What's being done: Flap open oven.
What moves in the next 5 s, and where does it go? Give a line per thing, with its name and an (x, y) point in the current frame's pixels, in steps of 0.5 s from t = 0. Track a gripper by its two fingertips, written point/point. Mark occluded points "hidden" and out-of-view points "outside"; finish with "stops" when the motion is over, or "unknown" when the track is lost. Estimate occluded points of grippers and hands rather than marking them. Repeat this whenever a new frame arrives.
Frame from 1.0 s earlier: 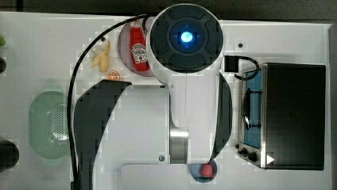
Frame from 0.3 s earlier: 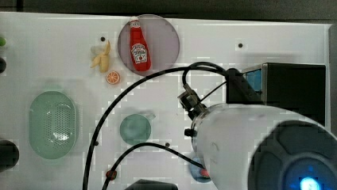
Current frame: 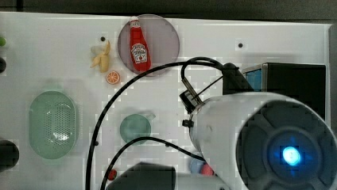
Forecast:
blue oven door with black handle: (252, 109) (252, 109) (252, 109) (252, 109) (252, 109) (252, 109) (252, 109) (245, 109) (229, 108) (224, 107) hidden
gripper: (206, 127)/(194, 111) (206, 132)/(199, 122) (241, 133)/(233, 126) (265, 126)/(255, 122) (263, 115)/(254, 113) (261, 115)/(252, 113) (255, 112)/(247, 111) (242, 108)/(234, 108) (213, 105)/(207, 105) (203, 107)/(197, 108) (194, 103)/(187, 101)

